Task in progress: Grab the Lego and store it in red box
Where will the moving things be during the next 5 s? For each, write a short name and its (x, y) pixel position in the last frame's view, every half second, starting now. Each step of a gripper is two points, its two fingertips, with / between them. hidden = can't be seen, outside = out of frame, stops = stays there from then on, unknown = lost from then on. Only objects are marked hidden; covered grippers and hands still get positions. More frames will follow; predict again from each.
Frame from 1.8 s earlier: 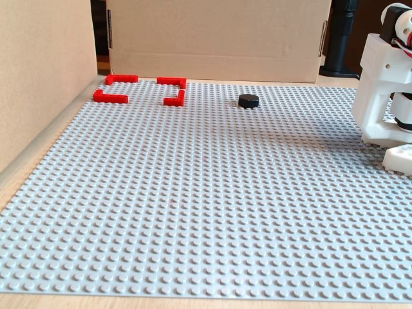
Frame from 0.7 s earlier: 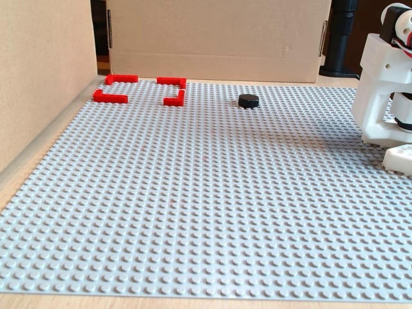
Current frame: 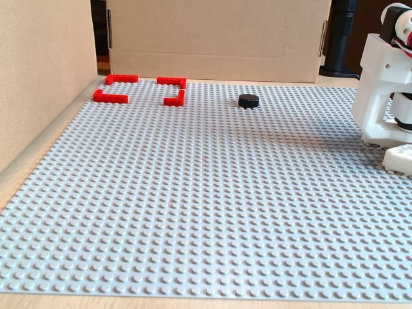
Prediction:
white robot gripper: outside outside outside outside outside outside (242, 41)/(254, 35) (247, 66)/(259, 59) (250, 95)/(262, 87) (242, 102)/(255, 95) (237, 105)/(251, 97)

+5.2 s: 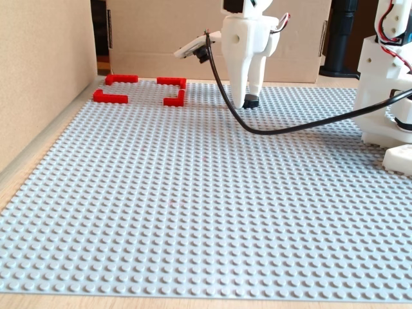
black hexagonal Lego piece: (248, 100) (262, 102) (262, 102) (262, 102) (262, 102) (264, 101) (264, 96) (258, 62) (244, 34) (207, 37) (171, 57)
white robot gripper: (238, 108)/(253, 99) (235, 102)/(243, 98) (246, 87)/(258, 81) (255, 89)/(268, 82) (252, 98)/(265, 89) (257, 106)/(269, 99) (255, 100)/(266, 94) (249, 66)/(260, 60) (234, 36)/(246, 31) (198, 38)/(209, 33) (161, 58)/(173, 53)

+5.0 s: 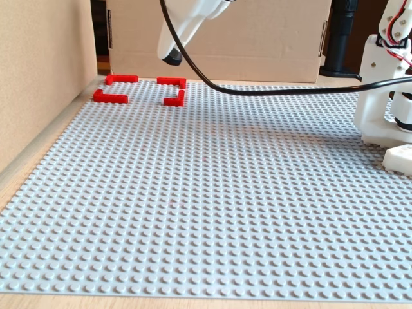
black hexagonal Lego piece: (171, 57) (151, 63) (141, 62) (154, 79) (158, 83) stops
white robot gripper: (161, 58)/(173, 53) (140, 65)/(152, 60) (130, 64)/(143, 59) (142, 70)/(159, 65) (152, 36)/(162, 33) outside outside outside outside outside outside

